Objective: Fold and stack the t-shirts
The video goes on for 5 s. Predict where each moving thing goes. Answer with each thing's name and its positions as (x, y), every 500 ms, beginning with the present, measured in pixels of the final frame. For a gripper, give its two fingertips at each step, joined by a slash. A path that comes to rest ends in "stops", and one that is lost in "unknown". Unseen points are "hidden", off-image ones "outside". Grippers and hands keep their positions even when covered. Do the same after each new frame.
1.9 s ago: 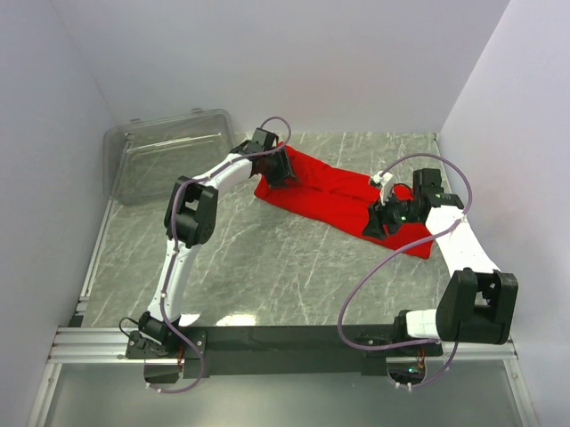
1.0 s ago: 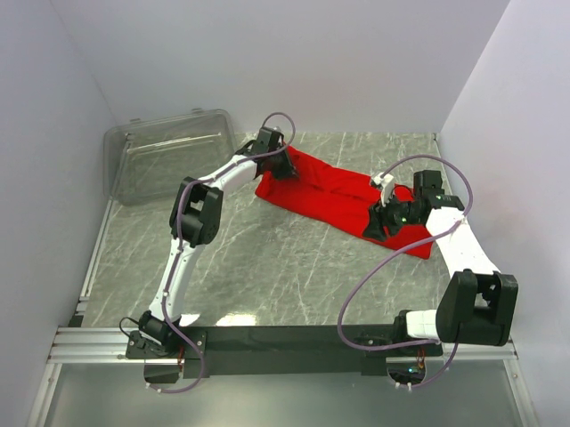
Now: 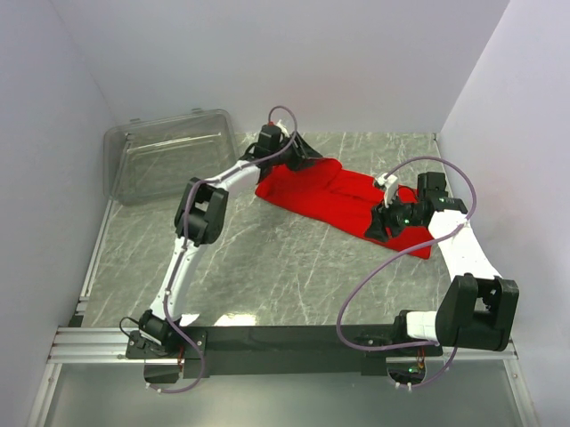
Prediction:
red t-shirt: (344, 201) (344, 200) (344, 200) (344, 200) (344, 200) (344, 200) (344, 200) (344, 200) (343, 201) (341, 204) (340, 215)
robot's left gripper: (314, 163)/(321, 157) (296, 159)/(298, 158) (292, 169)/(299, 164) (263, 184)/(275, 180) (255, 196)/(267, 192) (252, 191)/(264, 190) (259, 192)/(260, 192) (258, 189)/(258, 189) (257, 191)/(257, 191) (254, 193)/(254, 193) (251, 202)/(251, 202)
robot's right gripper: (364, 234)/(373, 225) (364, 234)/(373, 225) (371, 233)/(381, 225) (385, 225)/(396, 217) (388, 235)/(399, 227) (389, 237)/(401, 229) (393, 247)/(404, 239) (403, 261)/(413, 250) (407, 261)/(414, 253) (412, 255)/(412, 255) (417, 269)/(417, 269)

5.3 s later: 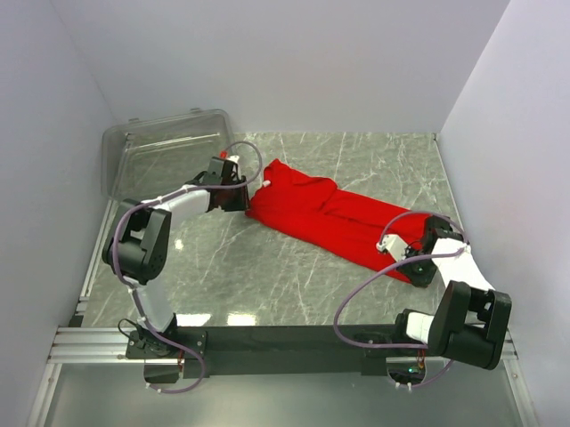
robot's left gripper: (243, 207)/(250, 207) (237, 207)/(247, 207) (244, 212)/(249, 211) (247, 212)/(247, 212) (236, 211)/(236, 211) (227, 206)/(232, 206) (218, 188)/(233, 189) (212, 195)/(232, 192) (210, 207)/(229, 200) stops
robot's right gripper: (414, 284)/(415, 283) (412, 282)/(415, 277) (411, 281)/(414, 276) (411, 279)/(411, 279) (412, 280)/(412, 280) (408, 284)/(413, 275) (403, 245)/(411, 236) (354, 197)/(362, 193) (321, 180)/(331, 179) (320, 186)/(329, 186) (321, 188)/(322, 188)

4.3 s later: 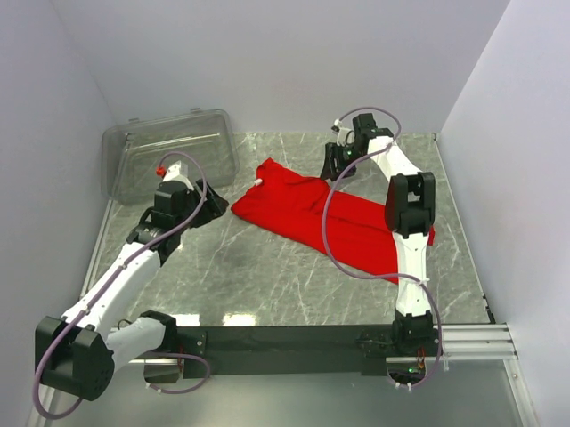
robot's left gripper: (209, 210)/(226, 202) (209, 211)/(226, 203) (209, 212)/(226, 203) (212, 211)/(229, 203) (216, 210)/(233, 202) (249, 196)/(262, 188) (254, 194)/(270, 191) (238, 199)/(254, 199) (241, 197)/(242, 197) (232, 206)/(243, 205) (240, 202)/(240, 202)
robot's right gripper: (320, 180)/(329, 181) (320, 188)/(326, 188) (322, 191)/(323, 191) (308, 190)/(309, 190) (313, 208)/(313, 207) (316, 188)/(320, 183) (324, 197)/(330, 190) (357, 217)/(365, 211) (363, 223)/(371, 217) (367, 223)/(375, 216) (403, 244)/(414, 240)

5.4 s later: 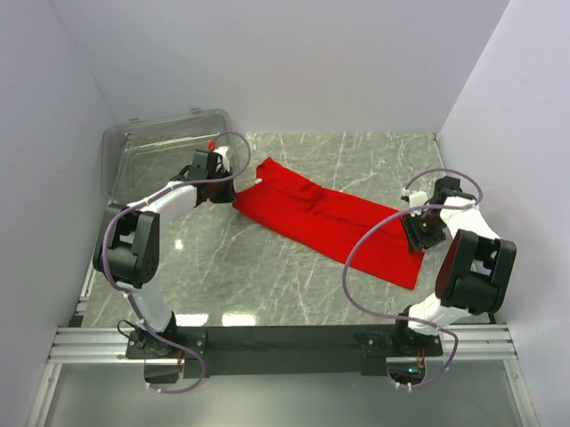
robot's left gripper: (236, 198)/(236, 198) (233, 196)/(233, 196) (232, 197)/(235, 197) (232, 187)/(239, 186) (239, 179)/(247, 178) (258, 175)/(266, 175) (266, 182)/(273, 183) (265, 184)/(265, 184) (263, 171)/(263, 171) (249, 173)/(249, 173) (242, 177)/(242, 177)
robot's right gripper: (410, 252)/(422, 248) (408, 252)/(417, 248) (407, 259)/(415, 255) (407, 255)/(416, 251) (413, 254)/(413, 253) (414, 246)/(414, 246) (411, 245)/(411, 245) (411, 242)/(411, 242) (412, 242)/(412, 242) (413, 240)/(413, 240) (409, 263)/(409, 263)

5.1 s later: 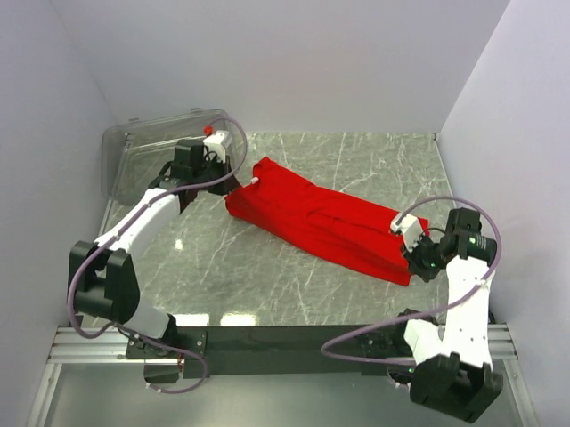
robot's left gripper: (239, 184)/(239, 184) (225, 200)/(225, 200) (216, 204)/(216, 204) (218, 202)/(218, 202) (230, 182)/(230, 182) (242, 182)/(242, 182) (243, 180)/(243, 180) (245, 172)/(245, 172) (248, 171)/(248, 171) stops
robot's right gripper: (409, 270)/(409, 270) (411, 275)/(411, 275) (413, 281)/(413, 281) (405, 284)/(405, 284) (405, 278)/(405, 278) (409, 269)/(409, 269) (409, 262)/(409, 262) (412, 255)/(412, 255) (412, 250)/(412, 250) stops

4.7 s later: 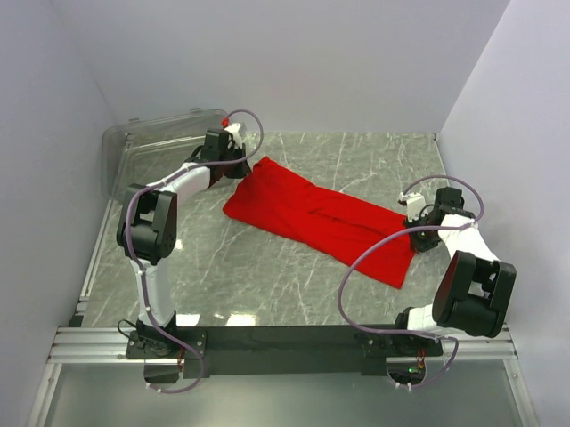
robot's left gripper: (251, 172)/(251, 172) (252, 172)/(252, 172) (252, 163)/(261, 163) (252, 173)/(259, 174) (241, 199)/(248, 199) (232, 200)/(242, 200) (230, 189)/(242, 190) (235, 186)/(246, 188) (242, 190)/(245, 191) (246, 185)/(246, 185) (252, 167)/(252, 167)
robot's right gripper: (412, 249)/(412, 249) (413, 249)/(413, 249) (412, 235)/(420, 232) (406, 236)/(407, 235) (407, 229)/(410, 227) (407, 231)/(411, 229) (409, 229)/(413, 227) (408, 231)/(412, 229) (406, 231)/(410, 228) (404, 234)/(408, 231) (403, 237)/(407, 235)

